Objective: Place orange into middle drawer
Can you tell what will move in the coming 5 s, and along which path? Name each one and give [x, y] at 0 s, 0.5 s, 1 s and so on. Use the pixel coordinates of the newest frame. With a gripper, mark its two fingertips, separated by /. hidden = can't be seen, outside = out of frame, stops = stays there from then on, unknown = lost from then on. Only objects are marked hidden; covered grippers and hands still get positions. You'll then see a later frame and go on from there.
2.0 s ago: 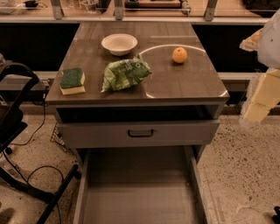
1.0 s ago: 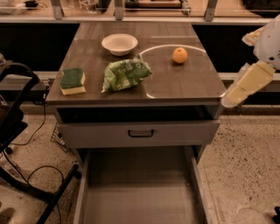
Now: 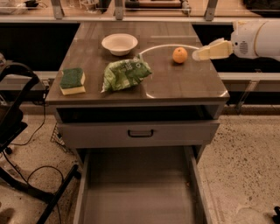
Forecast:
orange: [180, 55] [180, 55] [180, 55] [180, 55] [180, 55] [179, 55] [176, 55] [175, 55] [180, 47] [188, 40] [193, 38]
robot gripper: [194, 56]/[234, 24] [190, 50]/[232, 19] [174, 51]/[213, 23] [164, 54]/[200, 31] [160, 58]/[191, 38] [160, 58]/[183, 43] [163, 54]/[173, 46] [163, 54]/[171, 47] [167, 47]/[176, 40] [174, 39]/[182, 32] [179, 37]/[187, 30]

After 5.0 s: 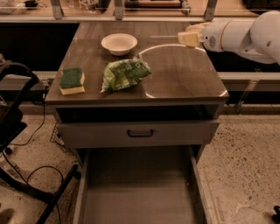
orange: [193, 38] [207, 44] [224, 60] [245, 84] [239, 93] [227, 130] [222, 143] [212, 150] [198, 160] [176, 170] [156, 179]
robot gripper: [179, 37]/[187, 30] [191, 43]/[199, 35] [206, 61]/[213, 51] [227, 85]/[233, 74] [221, 94]/[227, 83] [211, 130]/[216, 120] [207, 142]/[212, 132] [197, 150]/[203, 139] [185, 160]/[190, 150] [163, 171]/[168, 161] [145, 181]/[149, 171]

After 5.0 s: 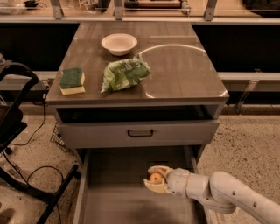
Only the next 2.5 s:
orange: [156, 179] [150, 182] [136, 189] [125, 192] [122, 193] [122, 193]
robot gripper: [145, 181]/[149, 171] [139, 185]/[143, 175] [126, 192]/[129, 182] [115, 196]/[119, 186] [112, 197]/[115, 188] [112, 197]/[115, 188]

